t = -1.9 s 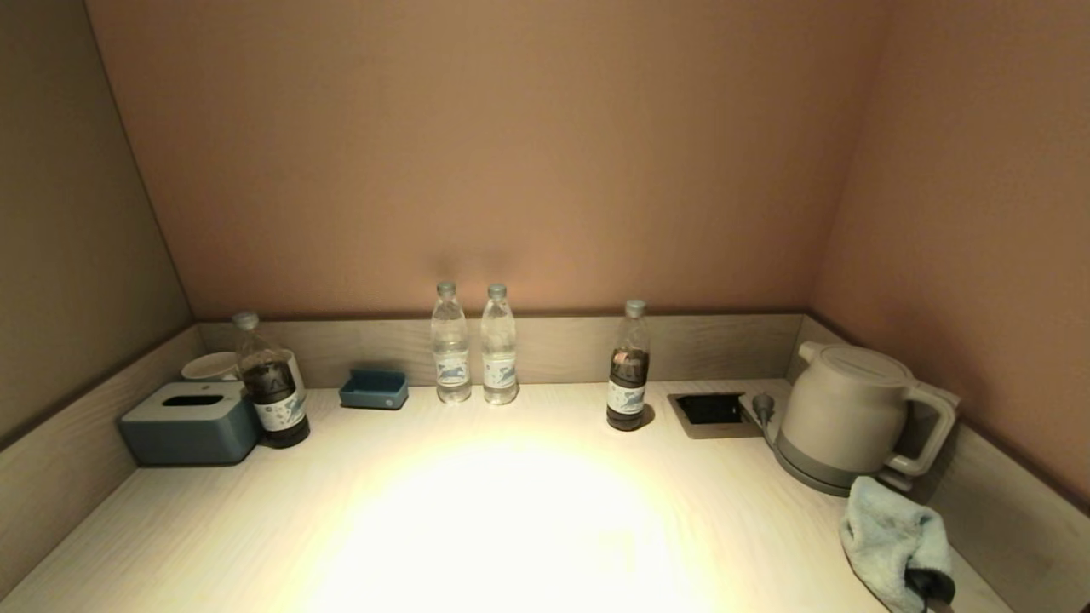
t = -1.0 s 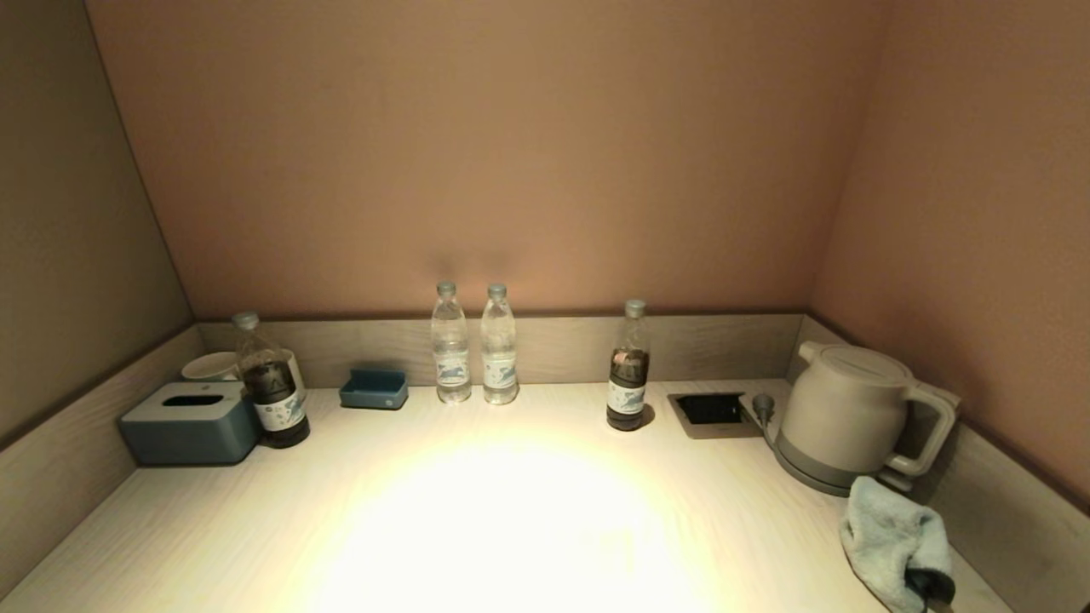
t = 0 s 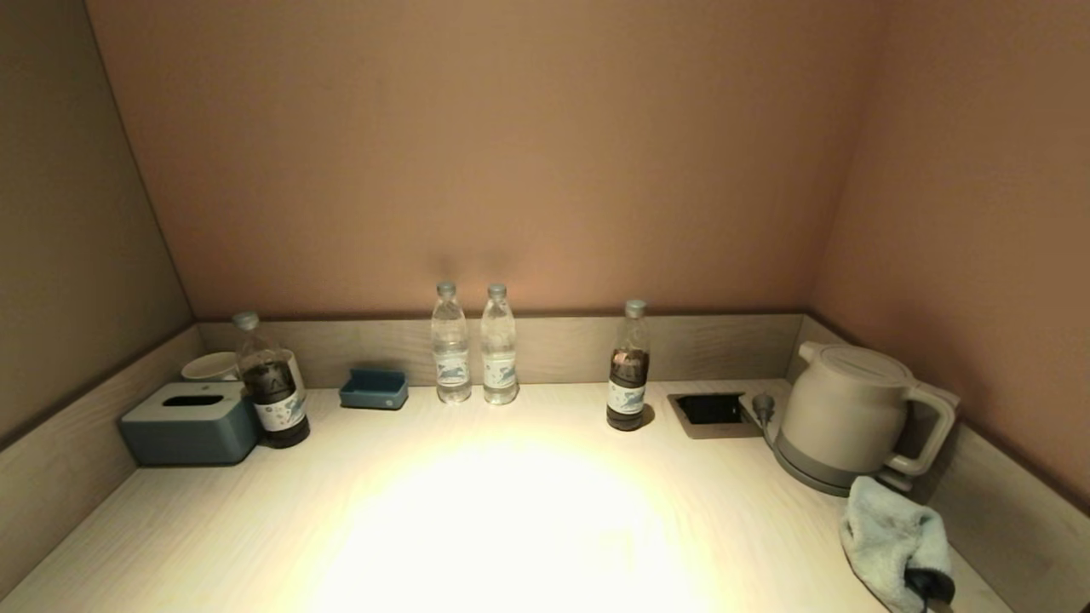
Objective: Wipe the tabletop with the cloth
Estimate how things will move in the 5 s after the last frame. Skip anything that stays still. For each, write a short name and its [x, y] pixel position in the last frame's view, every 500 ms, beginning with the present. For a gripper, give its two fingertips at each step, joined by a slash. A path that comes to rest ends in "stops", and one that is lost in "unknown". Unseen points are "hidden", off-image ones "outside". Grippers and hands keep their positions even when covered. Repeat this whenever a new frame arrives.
robot's right gripper: outside [1024, 453]/[1025, 453] [949, 432]/[950, 432] [953, 461]/[954, 461] [933, 479]/[934, 479] [909, 489]/[910, 489] [883, 497]/[911, 497] [870, 494]/[940, 492] [856, 504]/[937, 504] [847, 514]/[932, 515] [861, 518]/[909, 519]

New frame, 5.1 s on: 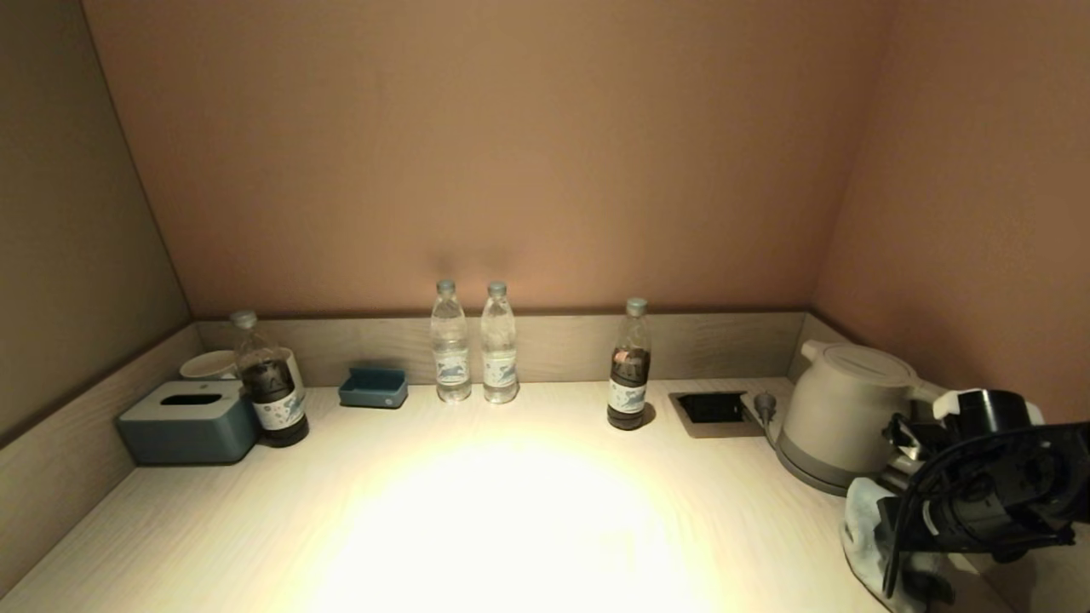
light blue cloth: [892, 547] [889, 546] [876, 514] [832, 467] [779, 456] [743, 449] [732, 460] [722, 489] [700, 528] [680, 549] [662, 557]
robot's right gripper: [864, 519]/[906, 519] [883, 523]/[884, 523] [883, 479]/[885, 479] [838, 439]/[839, 438] [787, 427]/[787, 427] [750, 422]/[750, 422] [738, 431]/[739, 431] [730, 454]/[731, 454] [701, 494]/[701, 494] [678, 509]/[679, 509] [659, 513]/[659, 513]

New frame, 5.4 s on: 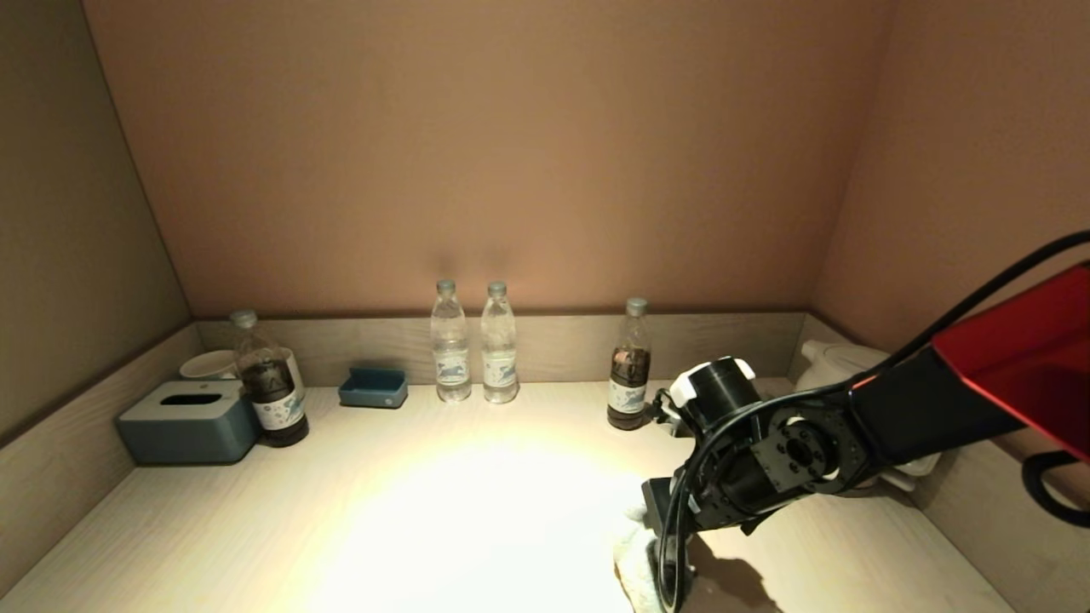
light blue cloth: [647, 564] [614, 567] [584, 574] [544, 564] [504, 554] [466, 545] [452, 542] [432, 549] [413, 529] [406, 511] [418, 527]
robot's right gripper: [639, 513]/[640, 513] [603, 514]/[604, 514] [565, 530]/[566, 529] [520, 526]/[521, 525] [485, 514]/[486, 513] [450, 483]/[450, 483] [438, 475]/[438, 474] [416, 499]/[417, 499] [400, 491]/[401, 490] [392, 471]/[392, 471] [421, 486]/[422, 486]

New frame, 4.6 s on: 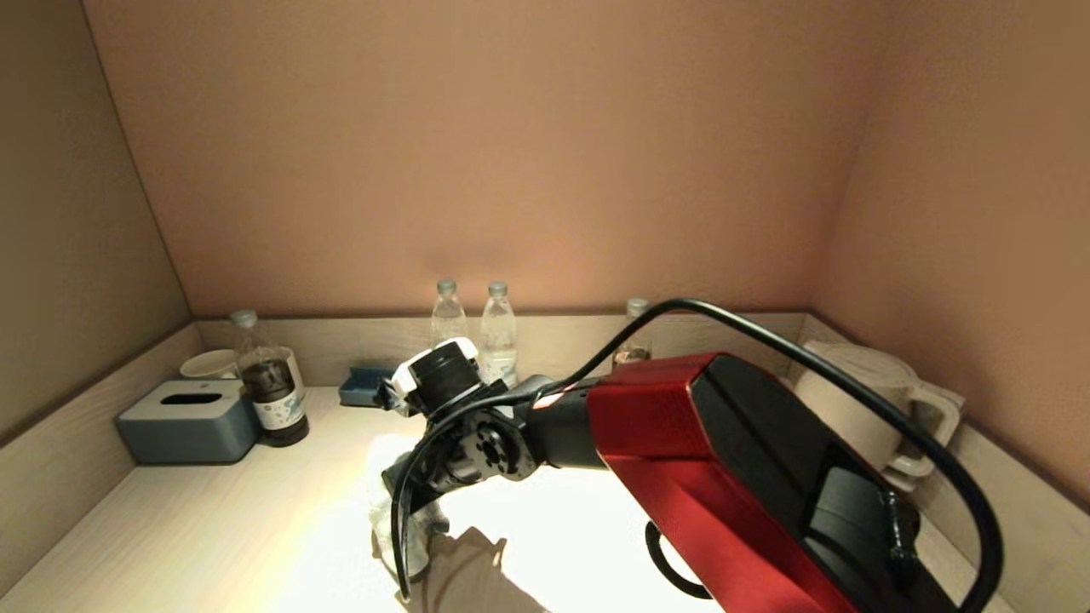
light blue cloth: [405, 509] [421, 530] [431, 540] [433, 540] [441, 547] [452, 551] [491, 545] [532, 540] [589, 541] [647, 535] [692, 539]
robot's right gripper: [396, 472]/[397, 471] [426, 493]/[427, 493] [438, 511]/[439, 510] [440, 514]/[441, 514] [448, 526]/[449, 525] [460, 525]/[461, 524] [498, 501]/[499, 500] [538, 498]/[539, 498] [590, 492]/[591, 492] [650, 496]/[651, 495] [705, 511]/[706, 511]

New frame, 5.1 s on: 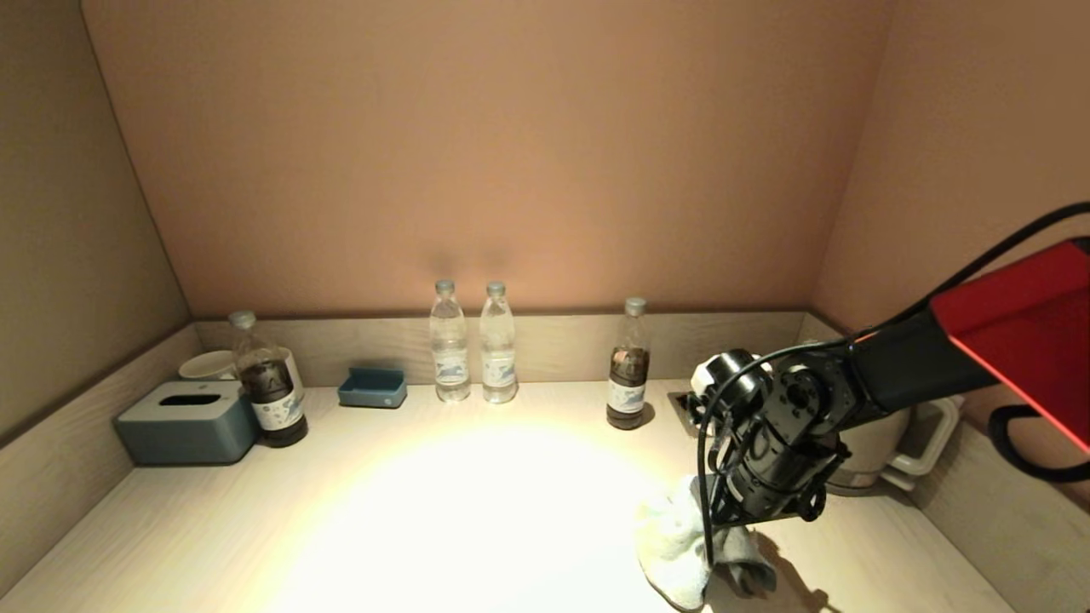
light blue cloth: [698, 540] [680, 547] [661, 555] [641, 561] [601, 548] [560, 537] [530, 528] [507, 520] [488, 525] [492, 542] [504, 554]
robot's right gripper: [709, 514]/[710, 514] [708, 535]/[709, 535] [681, 545]/[682, 545] [633, 539]/[634, 538] [582, 526]/[583, 526] [531, 519]/[532, 519] [495, 504]/[496, 503] [476, 502]/[477, 501] [440, 527]/[441, 526] [422, 550]/[423, 549] [492, 547]/[493, 546]

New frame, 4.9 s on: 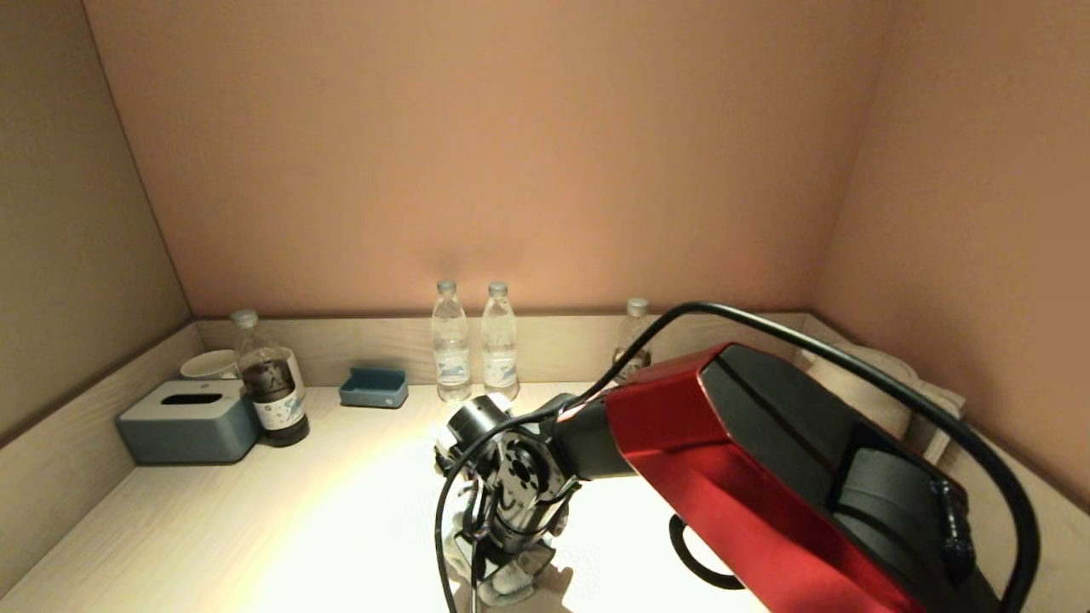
light blue cloth: [496, 557] [562, 539] [625, 534] [685, 548] [745, 563] [763, 582] [744, 584] [706, 556] [688, 528] [685, 514] [683, 506]
robot's right gripper: [482, 548]/[482, 547] [565, 537]/[566, 536] [643, 513]/[644, 513] [721, 517]/[722, 516] [777, 552]/[778, 551] [786, 595]/[787, 594] [743, 591]/[744, 591] [695, 520]/[695, 520] [681, 491]/[681, 491] [685, 475]/[686, 475] [653, 467]/[654, 466]

